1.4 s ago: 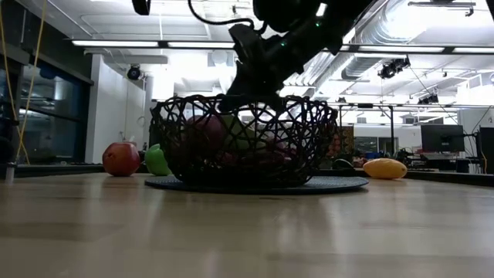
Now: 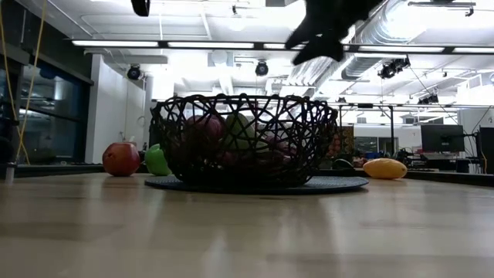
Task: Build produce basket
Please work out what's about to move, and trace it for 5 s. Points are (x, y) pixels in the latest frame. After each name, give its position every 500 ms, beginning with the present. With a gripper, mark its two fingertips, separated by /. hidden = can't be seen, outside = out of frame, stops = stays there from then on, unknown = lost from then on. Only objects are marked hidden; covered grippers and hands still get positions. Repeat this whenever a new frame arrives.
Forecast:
robot's right gripper: (286, 49)/(292, 63) outside/(316, 13) outside/(316, 2) outside/(316, 7) (364, 90)/(383, 91) (374, 137)/(390, 133) (370, 148)/(387, 145) (363, 146)/(389, 145) (368, 165)/(396, 162) (365, 174)/(395, 169) (367, 173)/(394, 168)

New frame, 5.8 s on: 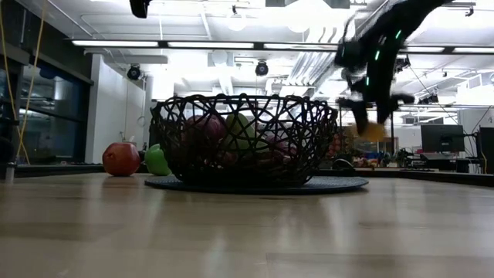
yellow mango: (372, 131) (333, 3) hidden hidden hidden hidden (279, 84) (280, 127) (280, 129) (282, 132) (286, 137)
robot's right gripper: (361, 134)/(376, 132) outside/(332, 11) outside outside outside outside/(294, 5) (266, 86)/(281, 102) (270, 125)/(289, 136) (268, 124)/(288, 136) (267, 123)/(292, 138) (267, 117)/(293, 132)

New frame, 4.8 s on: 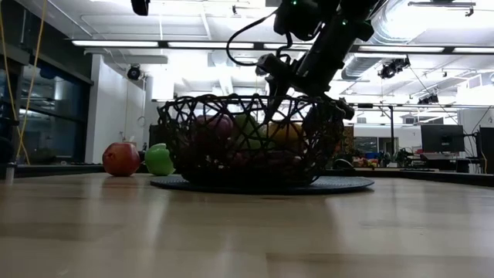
robot's left gripper: outside outside outside outside outside outside outside outside (183, 2)/outside (155, 77)/(178, 68) (107, 134)/(138, 136)
robot's right gripper: (266, 123)/(293, 139) (276, 80)/(297, 97) (302, 4)/(314, 27) outside outside outside outside outside outside outside outside

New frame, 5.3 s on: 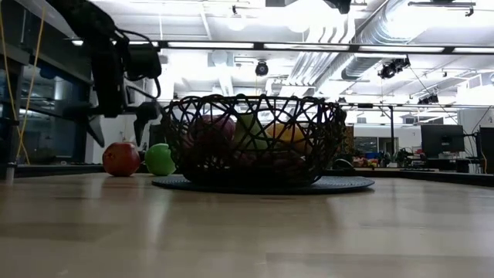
red pomegranate: (121, 159) (121, 159) (119, 153) (117, 146) hidden hidden hidden (218, 0) (220, 0) (241, 9) (275, 46)
robot's left gripper: (105, 147)/(138, 146) (106, 158)/(139, 154) (103, 162)/(137, 159) (106, 155)/(135, 150) (138, 78)/(154, 58) (177, 12)/outside outside outside outside (236, 8)/outside (282, 51)/(295, 20)
robot's right gripper: outside outside outside outside outside outside outside/(295, 10) outside outside outside outside

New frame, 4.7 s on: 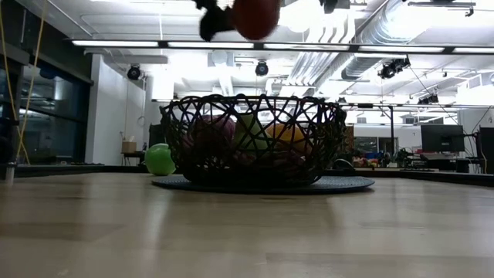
red pomegranate: (255, 15) (289, 67) (295, 103) (294, 108) (294, 121) (295, 137) stops
robot's left gripper: (257, 25)/outside (289, 73)/(305, 48) (295, 107)/(314, 88) (296, 111)/(313, 95) (288, 107)/(308, 86) (257, 18)/outside outside outside outside outside outside

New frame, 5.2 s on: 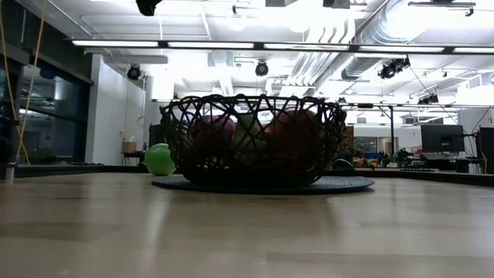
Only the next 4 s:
robot's right gripper: outside outside outside outside/(354, 36) outside outside outside outside outside

